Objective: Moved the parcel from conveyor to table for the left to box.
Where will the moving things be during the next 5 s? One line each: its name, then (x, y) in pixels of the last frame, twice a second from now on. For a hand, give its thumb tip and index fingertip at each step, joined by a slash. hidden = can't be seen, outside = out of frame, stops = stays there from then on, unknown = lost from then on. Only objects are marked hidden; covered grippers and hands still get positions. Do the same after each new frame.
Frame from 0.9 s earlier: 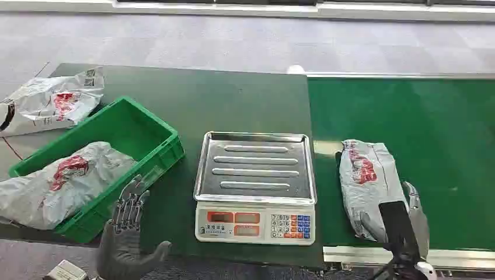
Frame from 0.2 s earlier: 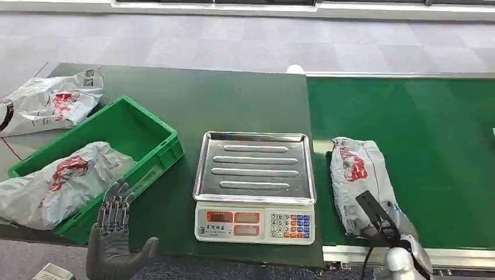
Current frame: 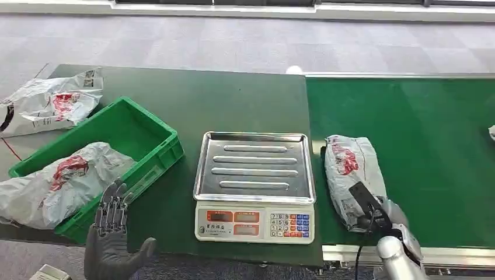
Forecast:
grey parcel bag with red logo: (355, 183) (350, 167) (352, 164) (412, 97) (258, 136) (222, 164) (224, 171) (229, 176) (230, 177) (236, 170) (234, 170)
white parcel bag with black SF lettering: (493, 134) (493, 136) (491, 139) (491, 146) (490, 152) (488, 157) (487, 161) (485, 166) (483, 169) (481, 176) (476, 179)
left robot hand: (152, 241)/(131, 195) (149, 241)/(129, 196) (149, 241)/(129, 196) (154, 242)/(130, 195) (162, 243)/(139, 192) (166, 243)/(143, 193) (167, 246)/(142, 195) (183, 211)/(153, 154) (209, 196)/(211, 140) (240, 198)/(254, 149) (241, 197)/(249, 163)
right robot hand: (358, 220)/(377, 199) (358, 197)/(374, 180) (359, 192)/(374, 174) (390, 152)/(415, 139) (290, 170)/(299, 144) (263, 184)/(261, 137) (264, 191)/(261, 138) (299, 191)/(325, 138) (367, 185)/(418, 161) (381, 179)/(439, 165) (373, 177)/(431, 162)

